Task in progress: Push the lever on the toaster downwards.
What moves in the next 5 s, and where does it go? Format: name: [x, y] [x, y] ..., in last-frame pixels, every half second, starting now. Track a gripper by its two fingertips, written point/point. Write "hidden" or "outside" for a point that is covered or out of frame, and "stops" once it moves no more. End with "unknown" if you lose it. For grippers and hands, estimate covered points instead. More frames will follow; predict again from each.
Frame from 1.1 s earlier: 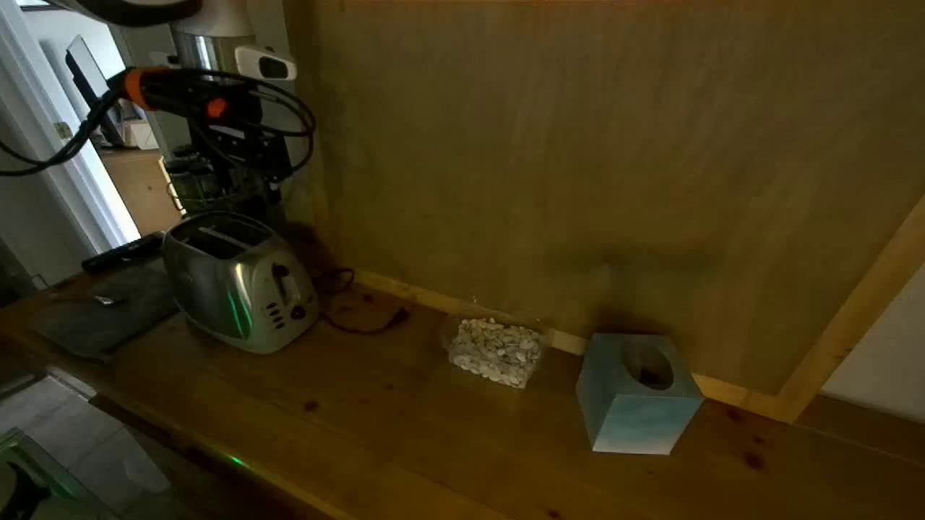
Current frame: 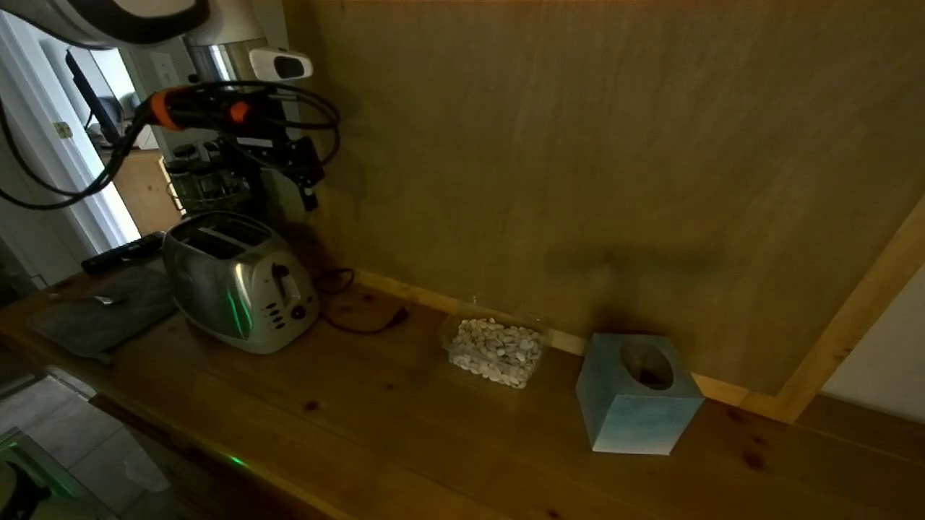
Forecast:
black toaster lever: [280, 270] [280, 270] [280, 270] [280, 270] [280, 270] [280, 270] [282, 273] [283, 278] [285, 285] [287, 292] [289, 296]
gripper: [311, 208]/[266, 202] [309, 248]/[283, 242] [289, 268]/[285, 267] [280, 269]/[279, 269] [277, 268]/[277, 268] [284, 267]/[283, 267] [285, 276]/[285, 276] [287, 283]/[286, 283] [288, 286]/[288, 286] [289, 293]/[289, 293] [290, 296]/[290, 296]

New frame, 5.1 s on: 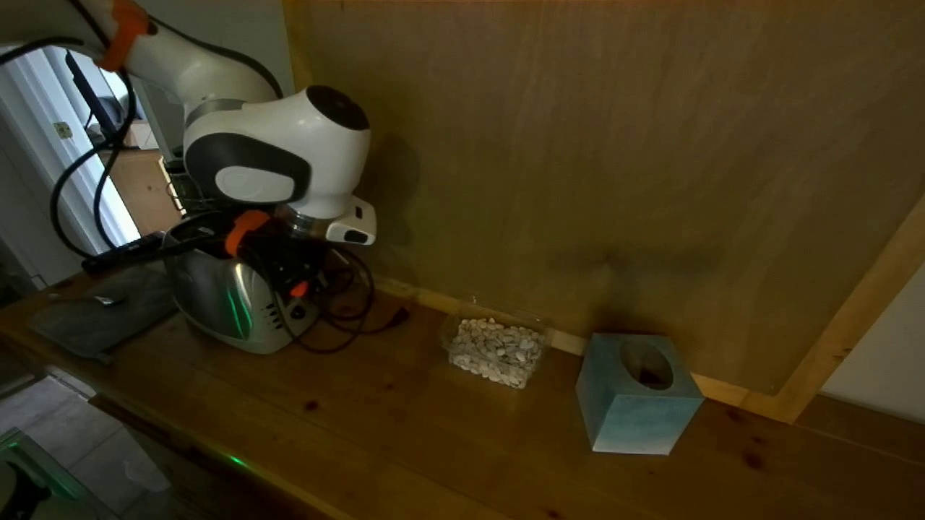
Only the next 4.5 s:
black toaster lever: [289, 298] [290, 302] [291, 304] [291, 305] [290, 301] [286, 288] [282, 275] stops
gripper: [290, 296]/[290, 296] [290, 298]/[290, 298] [291, 300]/[291, 300] [291, 300]/[291, 300] [292, 300]/[291, 300] [292, 299]/[292, 299] [326, 294]/[326, 294] [331, 282]/[329, 281] [338, 266]/[314, 255] [304, 223]/[263, 209]

